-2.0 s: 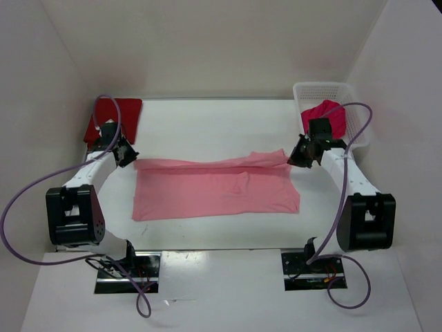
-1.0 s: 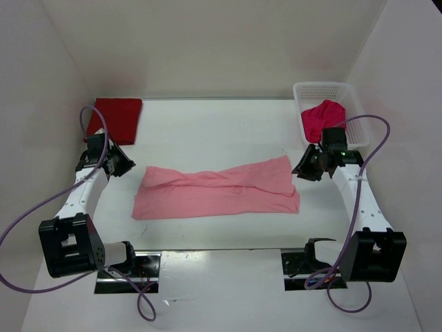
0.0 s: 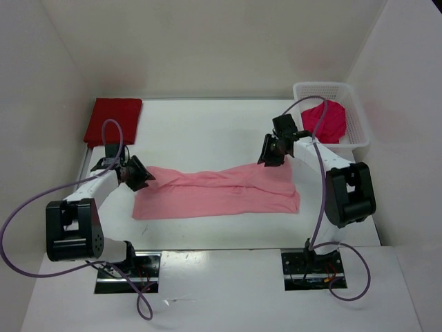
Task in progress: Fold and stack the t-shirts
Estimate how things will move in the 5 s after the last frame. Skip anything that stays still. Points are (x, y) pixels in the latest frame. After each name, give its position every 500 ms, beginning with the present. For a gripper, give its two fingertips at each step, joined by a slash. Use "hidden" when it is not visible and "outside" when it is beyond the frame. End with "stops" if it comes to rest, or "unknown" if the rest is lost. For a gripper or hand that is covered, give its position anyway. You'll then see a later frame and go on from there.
robot's left gripper: (147, 184)/(154, 178) (145, 188)/(153, 180) (151, 182)/(151, 182) (142, 178)/(142, 178) (139, 178)/(139, 178) (140, 178)/(140, 178) (141, 179)/(141, 179) stops
robot's right gripper: (259, 163)/(264, 165) (253, 165)/(260, 167) (256, 165)/(262, 167) (253, 167)/(259, 168) (258, 168)/(258, 168) (258, 175)/(258, 175) (254, 173)/(259, 174) (255, 167)/(260, 168) (256, 169)/(259, 169) (259, 169)/(259, 169) (255, 182)/(255, 182)

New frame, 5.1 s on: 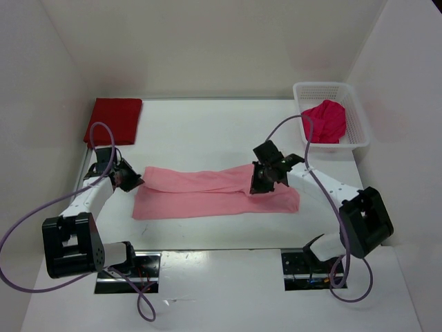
light pink t-shirt: (218, 192) (219, 192) (219, 192) (219, 192) (212, 189) stops
robot's left gripper: (142, 181)/(142, 181) (130, 174)/(132, 172) (167, 172)/(169, 171) (150, 175)/(152, 173) (135, 169)/(136, 167) (160, 157)/(162, 155) (171, 174)/(174, 172) (166, 174)/(169, 172) (157, 171)/(160, 168) (158, 170)/(161, 167) (144, 170)/(146, 166)
robot's right gripper: (251, 192)/(251, 192) (250, 195)/(252, 196) (273, 175)/(277, 177) (268, 177)/(275, 179) (260, 166)/(265, 168) (257, 166)/(263, 167) (260, 173)/(260, 173) (268, 184)/(268, 184) (273, 192)/(276, 192) (263, 191)/(263, 191) (265, 199)/(265, 199)

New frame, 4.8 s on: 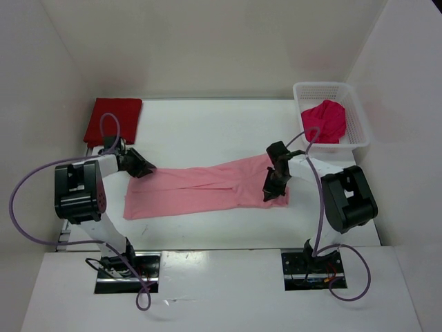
light pink t-shirt: (209, 187) (209, 187) (201, 177) (196, 167) (193, 158) (193, 158) (203, 165) (215, 172) (226, 178) (221, 171) (215, 164)
robot's left gripper: (152, 171)/(154, 167) (150, 160)/(153, 157) (171, 159)/(171, 159) (173, 164)/(176, 162) (173, 153)/(177, 151) (168, 149)/(173, 146) (172, 148)/(178, 145) (192, 138)/(199, 136) (215, 127)/(215, 127) (196, 117)/(196, 117) (179, 136)/(187, 131)
robot's right gripper: (265, 200)/(265, 200) (256, 179)/(259, 181) (248, 166)/(248, 166) (225, 121)/(227, 122) (189, 174)/(202, 176) (189, 189)/(195, 191) (209, 196)/(209, 196) (244, 202)/(244, 202) (248, 200)/(253, 201) (249, 192)/(253, 192) (241, 208)/(250, 210)

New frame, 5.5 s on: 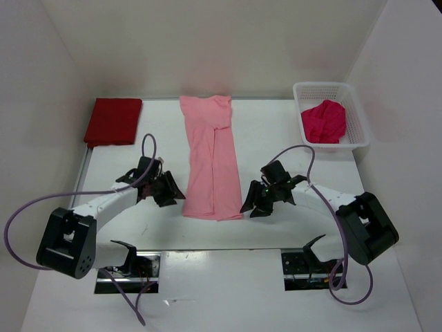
light pink t-shirt: (211, 158) (211, 158) (210, 160) (209, 170) (207, 160) (206, 151) (207, 147) (207, 147) (209, 152) (215, 168) (215, 169)
robot's left gripper: (177, 201)/(184, 197) (178, 211)/(185, 206) (187, 211)/(187, 211) (182, 229)/(182, 229) (180, 178)/(180, 178) (184, 150)/(184, 150) (174, 150)/(181, 145) (206, 175)/(210, 173) (196, 185)/(199, 183) (190, 184)/(194, 181) (194, 193)/(198, 191)
robot's right gripper: (241, 211)/(249, 215) (240, 212)/(245, 214) (238, 215)/(238, 215) (243, 229)/(243, 229) (238, 176)/(238, 176) (233, 150)/(233, 150) (230, 144)/(235, 145) (234, 162)/(234, 162) (229, 184)/(229, 184) (224, 185)/(224, 185) (214, 181)/(214, 181)

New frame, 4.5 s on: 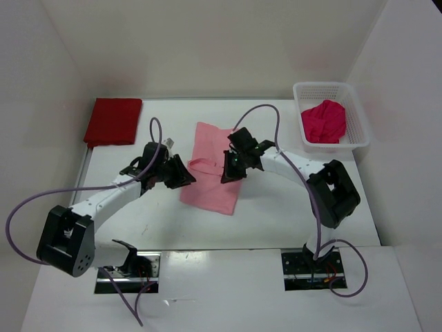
light pink t-shirt: (215, 169) (215, 169) (215, 170) (215, 170) (215, 170) (215, 170) (214, 179) (213, 177) (213, 167) (212, 162) (212, 162)
robot's left gripper: (191, 182)/(195, 180) (194, 194)/(198, 192) (195, 198)/(199, 196) (183, 192)/(189, 189) (176, 204)/(181, 201) (182, 199)/(183, 199) (180, 201)/(180, 201) (182, 190)/(182, 190) (186, 146)/(186, 146) (179, 136)/(185, 131) (198, 165)/(204, 162)
robot's right gripper: (222, 182)/(222, 182) (214, 180)/(214, 180) (219, 155)/(219, 155) (226, 174)/(226, 174) (229, 212)/(235, 214) (228, 212)/(229, 212) (235, 213)/(235, 213) (243, 192)/(243, 192) (238, 147)/(238, 147) (238, 139)/(244, 141) (221, 164)/(221, 164)

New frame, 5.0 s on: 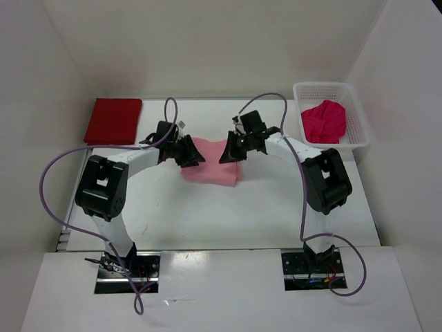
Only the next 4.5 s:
light pink t-shirt: (212, 162) (208, 167) (209, 168) (211, 165) (214, 161) (194, 152) (122, 127) (108, 127) stops
robot's left gripper: (199, 163)/(204, 160) (194, 183)/(200, 179) (179, 171)/(193, 161) (180, 172)/(194, 163) (187, 167)/(194, 162) (199, 126)/(199, 126) (107, 115)/(114, 100) (118, 150)/(126, 133) (190, 171)/(206, 164) (225, 189)/(239, 186)
robot's right gripper: (221, 161)/(221, 161) (226, 183)/(226, 183) (218, 155)/(218, 155) (218, 154)/(219, 154) (230, 132)/(236, 135) (257, 167)/(263, 171) (256, 165)/(262, 169) (262, 165)/(262, 165) (295, 115)/(296, 115) (318, 125)/(326, 132)

